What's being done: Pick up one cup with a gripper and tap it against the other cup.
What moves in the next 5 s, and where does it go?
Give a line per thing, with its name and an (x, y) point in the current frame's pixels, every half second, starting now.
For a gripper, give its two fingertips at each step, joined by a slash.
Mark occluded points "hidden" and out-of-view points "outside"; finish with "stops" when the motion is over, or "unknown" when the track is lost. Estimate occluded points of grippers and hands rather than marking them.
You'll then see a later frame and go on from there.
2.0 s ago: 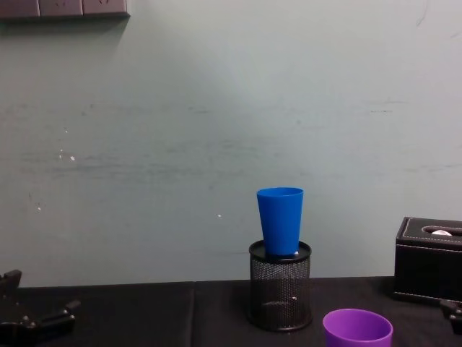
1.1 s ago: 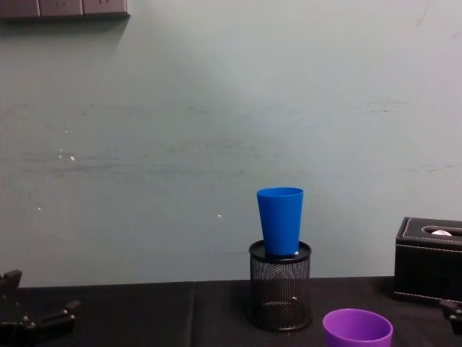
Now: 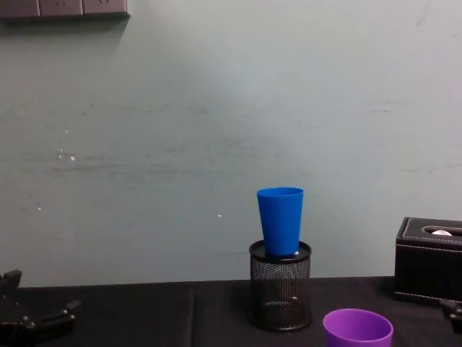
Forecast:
robot's right gripper: (446, 308)/outside (439, 306)/outside (435, 312)/outside (414, 339)/(457, 306) outside/(432, 327) outside/(415, 331) outside/(394, 324) outside/(378, 320) outside/(363, 323) outside/(363, 323) outside/(358, 326)

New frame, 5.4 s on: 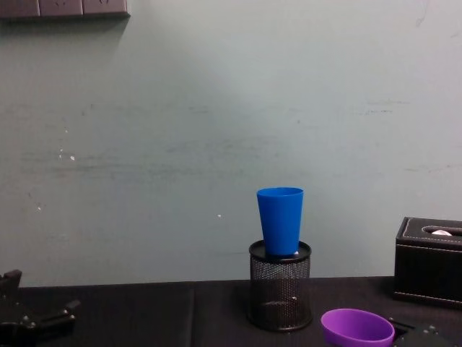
purple plastic cup: (357, 335) (357, 335) (357, 335) (356, 332) (354, 316) (350, 284) (345, 245) (335, 220) (326, 209) (318, 203) (313, 199)
robot's right gripper: outside/(357, 327) outside/(357, 327) outside/(357, 327) outside/(357, 326) (325, 321)/(354, 297) (323, 274)/(353, 253) (320, 228)/(353, 211) (308, 207)/(342, 193) (302, 199)/(334, 186) (293, 192)/(325, 180) (290, 188)/(321, 177)

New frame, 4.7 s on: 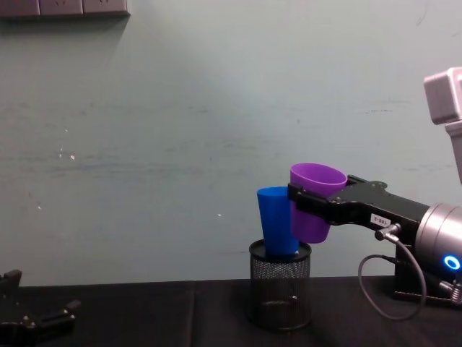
purple plastic cup: (315, 201) (312, 198) (308, 194) (308, 194) (307, 194) (317, 200) (323, 207) (323, 212) (326, 214) (328, 218) (337, 236)
robot's right gripper: (291, 190)/(322, 179) (289, 187)/(319, 176) (286, 183)/(316, 173) (284, 183)/(313, 173) (285, 182)/(314, 172) (295, 188)/(325, 178) (300, 195)/(330, 183) (298, 200)/(328, 188) (300, 201)/(330, 189) (302, 205)/(332, 192) (308, 218)/(337, 203)

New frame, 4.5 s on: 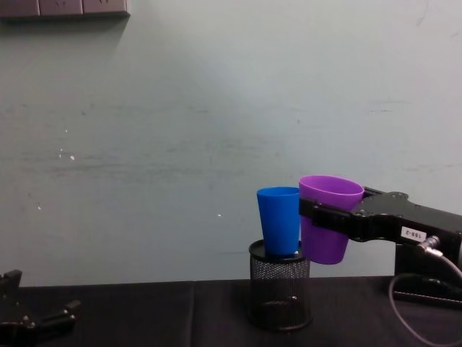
purple plastic cup: (328, 218) (337, 236) (344, 256) (350, 281) (353, 302) (350, 318) (349, 325) (348, 329) (348, 332) stops
robot's right gripper: (302, 205)/(332, 192) (308, 218)/(337, 203) (316, 245)/(346, 229) (321, 267)/(350, 249) (325, 293)/(353, 274) (321, 316)/(349, 296) (321, 325)/(349, 305) (320, 335)/(347, 314) (319, 344)/(346, 322) stops

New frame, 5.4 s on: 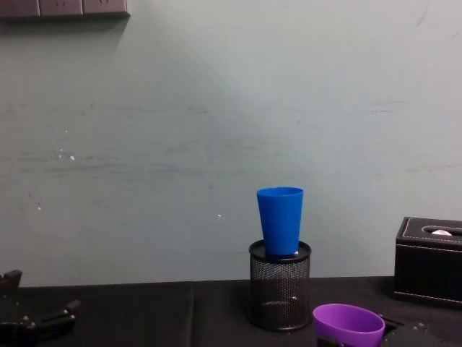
robot's right gripper: (320, 343)/(347, 322) (320, 343)/(347, 322) (320, 343)/(347, 321) outside/(353, 318) (315, 346)/(353, 316) (313, 332)/(350, 302) (315, 314)/(353, 285) (316, 302)/(354, 273) (317, 301)/(356, 273) (335, 288)/(377, 266) (364, 276)/(410, 259)

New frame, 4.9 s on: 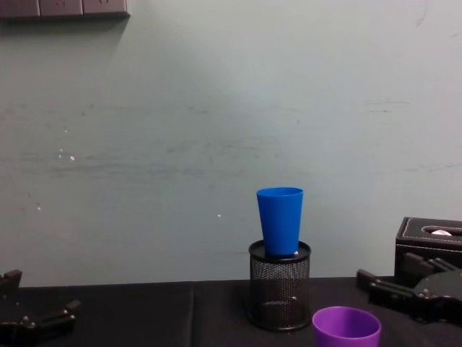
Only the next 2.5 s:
robot's right gripper: (358, 279)/(403, 261) (377, 282)/(425, 267) (387, 306)/(436, 292) (387, 322)/(435, 307) stops

